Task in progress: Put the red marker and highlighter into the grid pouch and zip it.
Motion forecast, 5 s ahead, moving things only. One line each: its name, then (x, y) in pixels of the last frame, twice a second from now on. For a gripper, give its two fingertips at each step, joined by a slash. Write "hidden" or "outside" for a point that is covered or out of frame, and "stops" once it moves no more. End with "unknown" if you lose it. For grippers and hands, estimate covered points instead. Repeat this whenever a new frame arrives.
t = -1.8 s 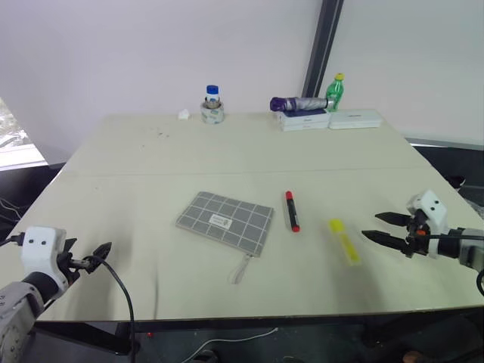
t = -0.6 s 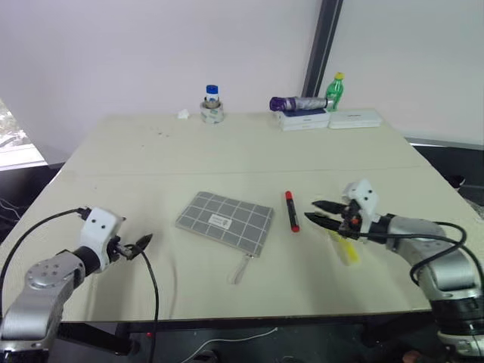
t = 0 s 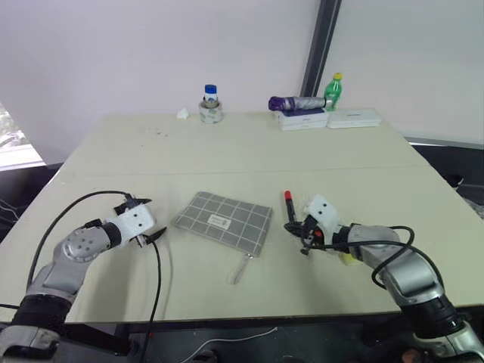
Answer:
gray grid zipper pouch: (225, 222) (223, 222) (229, 216) (226, 218) (224, 218) (229, 220) (223, 228) (223, 235) (223, 232) (208, 200) (210, 186)
left gripper: (152, 200)/(167, 227) (166, 196)/(175, 225) (174, 203)/(182, 233) (172, 210)/(180, 242) (170, 208)/(172, 239) (186, 205)/(181, 238) (185, 211)/(176, 245) (196, 222)/(184, 258) (201, 237)/(193, 254) (188, 216)/(188, 219) (190, 204)/(193, 204)
right gripper: (284, 226)/(286, 224) (267, 222)/(268, 218) (260, 212)/(263, 207) (258, 209)/(260, 203) (258, 208)/(260, 203) (258, 209)/(260, 203) (256, 209)/(258, 204) (254, 210)/(256, 205) (253, 211)/(256, 205) (264, 188)/(268, 181) (266, 178)/(277, 164)

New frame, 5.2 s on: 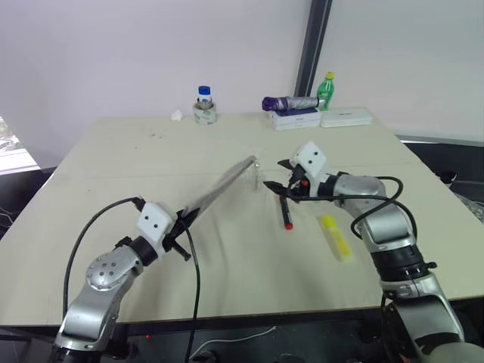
gray grid zipper pouch: (218, 190) (225, 195) (228, 197) (235, 203) (236, 205) (220, 190) (219, 188) (225, 191) (231, 194) (242, 201) (255, 217)
red and black marker: (285, 209) (285, 209) (285, 209) (285, 209) (286, 210) (288, 210) (289, 207) (288, 200) (287, 192) (279, 202) (256, 223)
left gripper: (197, 208)/(200, 209) (204, 212)/(206, 213) (206, 214)/(209, 215) (208, 212)/(210, 214) (207, 208)/(209, 210) (198, 203)/(201, 205) (198, 202)/(200, 204) (204, 206)/(206, 207) (210, 209)/(213, 210) (218, 217)/(220, 219) (227, 231)/(228, 234)
right gripper: (262, 181)/(277, 163) (263, 179)/(270, 172) (258, 181)/(260, 179) (229, 206)/(231, 203) (218, 220)/(224, 214) (254, 206)/(268, 192) (276, 203)/(290, 192) (280, 199)/(290, 190) (285, 194)/(290, 188) (277, 204)/(280, 198) (253, 226)/(254, 221)

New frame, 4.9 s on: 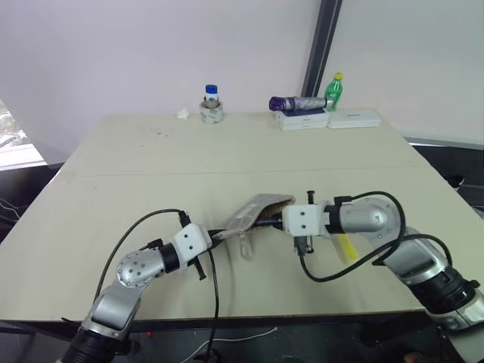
gray grid zipper pouch: (254, 215) (259, 225) (251, 206) (257, 198) (261, 199) (263, 200) (263, 203) (264, 206) (272, 218) (272, 204) (269, 184)
red and black marker: (256, 222) (259, 230) (253, 208) (260, 199) (264, 200) (266, 202) (266, 205) (266, 207) (278, 217) hidden hidden
yellow highlighter: (343, 241) (343, 241) (346, 242) (343, 241) (343, 241) (340, 238) (323, 221) (308, 209) (295, 225) hidden hidden
left gripper: (226, 229)/(227, 232) (232, 239)/(232, 242) (224, 222)/(226, 224) (231, 217)/(234, 219) (236, 218)/(238, 220) (237, 219)/(239, 221) (236, 222)/(238, 224) (236, 224)/(237, 227) (247, 235)/(247, 237) (249, 220)/(249, 222) (248, 200)/(250, 202)
right gripper: (252, 224)/(253, 220) (258, 235)/(258, 225) (311, 211)/(318, 191) (348, 246)/(363, 237) (338, 243)/(358, 232) (336, 248)/(352, 238) (324, 232)/(334, 220) (315, 221)/(318, 207) (305, 233)/(306, 215) (295, 225)/(300, 201) (285, 213)/(296, 183)

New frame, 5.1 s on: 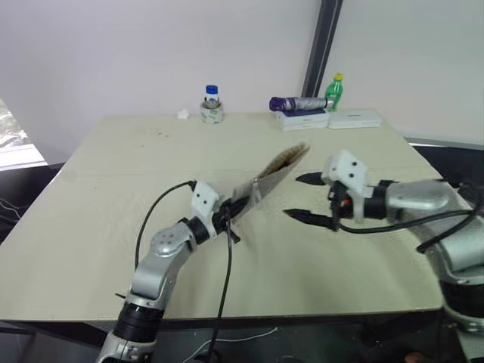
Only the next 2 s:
gray grid zipper pouch: (268, 180) (276, 174) (272, 179) (264, 191) (260, 201)
left gripper: (248, 196)/(250, 197) (256, 190)/(258, 191) (251, 193)/(253, 195) (239, 203)/(242, 205) (231, 212)/(234, 214)
right gripper: (283, 210)/(295, 179) (265, 201)/(279, 184) (274, 191)/(278, 186) (297, 190)/(303, 182) (307, 203)/(321, 185)

